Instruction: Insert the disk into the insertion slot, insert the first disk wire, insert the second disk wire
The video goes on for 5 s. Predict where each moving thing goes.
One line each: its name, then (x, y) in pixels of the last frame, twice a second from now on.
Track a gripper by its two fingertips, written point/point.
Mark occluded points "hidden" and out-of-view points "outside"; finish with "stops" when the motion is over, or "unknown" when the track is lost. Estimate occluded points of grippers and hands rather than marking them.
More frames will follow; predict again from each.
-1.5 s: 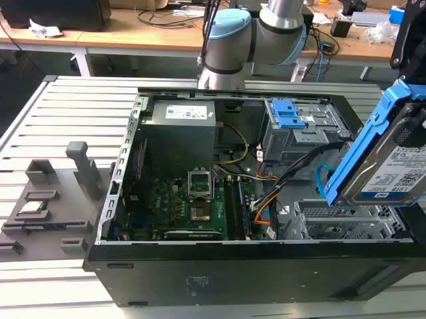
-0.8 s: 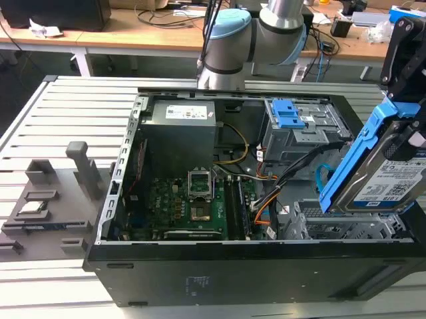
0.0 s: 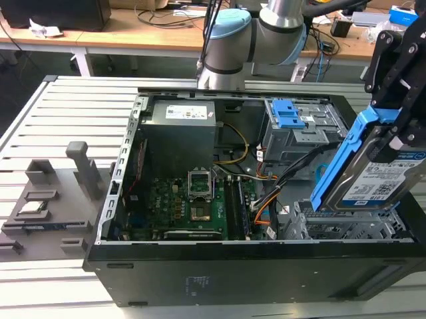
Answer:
hard disk in blue caddy: (374, 161) (370, 164) (367, 167) (363, 170) (359, 173) (357, 175) (355, 178) (352, 184) (348, 191) (344, 198) (333, 217)
black Robotiq gripper: (374, 150)/(379, 158) (369, 153)/(374, 162) (364, 157)/(368, 165) (359, 161)/(363, 169) (354, 165)/(358, 173) (351, 167)/(355, 175) (350, 170)/(354, 178) (347, 172)/(352, 181) (344, 173)/(350, 184) (341, 175)/(349, 187) (336, 177)/(346, 187)

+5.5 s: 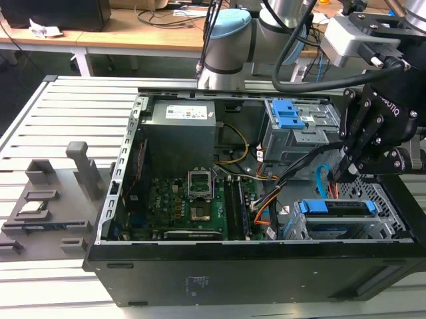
black Robotiq gripper: (339, 177)/(343, 181) (339, 177)/(343, 181) (344, 177)/(347, 181) (352, 176)/(356, 180) (354, 167)/(357, 170) (350, 164)/(353, 168) (347, 164)/(350, 168) (346, 168)/(349, 173) (344, 171)/(349, 177) (343, 175)/(348, 181) (344, 181)/(348, 185)

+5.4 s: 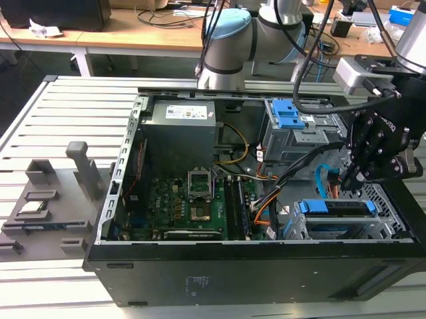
red and orange power cable with black plug: (341, 187) (343, 190) (345, 193) stops
black Robotiq gripper: (345, 185)/(348, 189) (348, 192)/(351, 195) (350, 199)/(353, 202) (351, 201)/(354, 204) stops

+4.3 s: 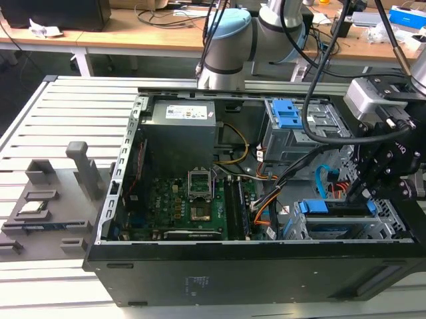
black Robotiq gripper: (351, 201)/(354, 205) (352, 202)/(355, 206) (353, 202)/(355, 206) (353, 202)/(355, 205) (352, 202)/(355, 206) (351, 202)/(354, 206) (351, 203)/(353, 206) (350, 203)/(353, 206) (353, 197)/(357, 203) (356, 191)/(362, 199) (359, 186)/(365, 193)

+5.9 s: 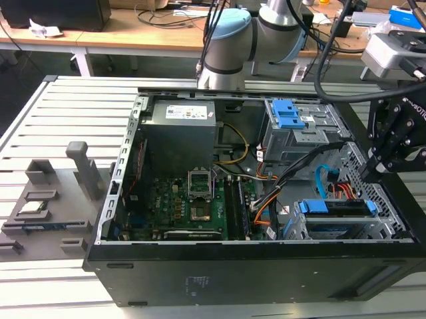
black Robotiq gripper: (365, 177)/(369, 181) (365, 176)/(370, 182) (363, 171)/(372, 183) (356, 169)/(365, 182) (347, 168)/(356, 181) (338, 166)/(346, 179) (327, 165)/(333, 179) (325, 167)/(331, 179) (326, 167)/(330, 179) (328, 175)/(332, 184) (330, 182)/(333, 189)

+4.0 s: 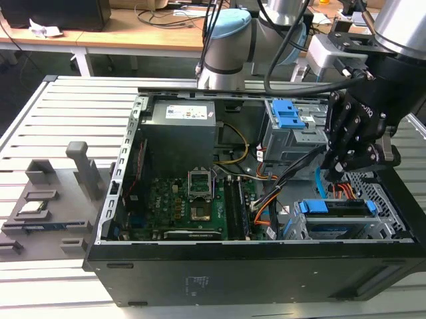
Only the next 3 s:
blue SATA data cable: (325, 178) (325, 180) (326, 182) (326, 184) (327, 185) stops
black Robotiq gripper: (326, 167)/(330, 179) (328, 175)/(332, 184) (330, 182)/(333, 189) (332, 189)/(335, 194) (334, 193)/(337, 197) (336, 196)/(338, 200) (337, 199)/(340, 203)

